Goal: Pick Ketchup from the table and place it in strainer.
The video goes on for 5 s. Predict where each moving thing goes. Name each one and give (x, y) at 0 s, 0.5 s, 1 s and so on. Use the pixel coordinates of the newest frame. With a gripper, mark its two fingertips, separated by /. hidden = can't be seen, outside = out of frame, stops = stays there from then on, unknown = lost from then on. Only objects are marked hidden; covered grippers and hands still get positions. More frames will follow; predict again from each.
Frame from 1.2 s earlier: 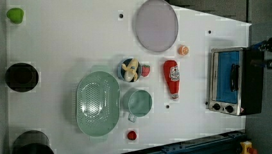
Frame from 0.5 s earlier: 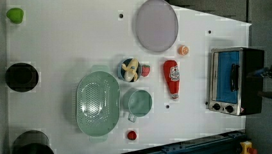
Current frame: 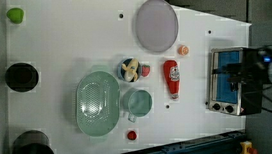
red plush ketchup bottle: (172, 78) (172, 78) (172, 78) (171, 79) (180, 80) (200, 77) (197, 79) (149, 93) (116, 103) (108, 102) (100, 101)
black robot gripper: (221, 68)/(228, 80) (206, 72)/(214, 80) (186, 75)/(197, 78) (171, 78)/(182, 80) (174, 79)/(185, 80) (192, 76)/(206, 77) (188, 78)/(203, 80) (139, 93)/(154, 95) (113, 101)/(128, 103) (118, 96)/(134, 98) (124, 90)/(141, 93)

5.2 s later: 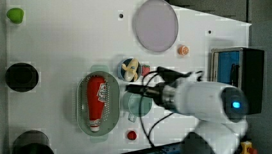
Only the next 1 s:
black robot gripper: (126, 88)/(143, 91) (182, 75)/(196, 86) (238, 62)/(249, 82)

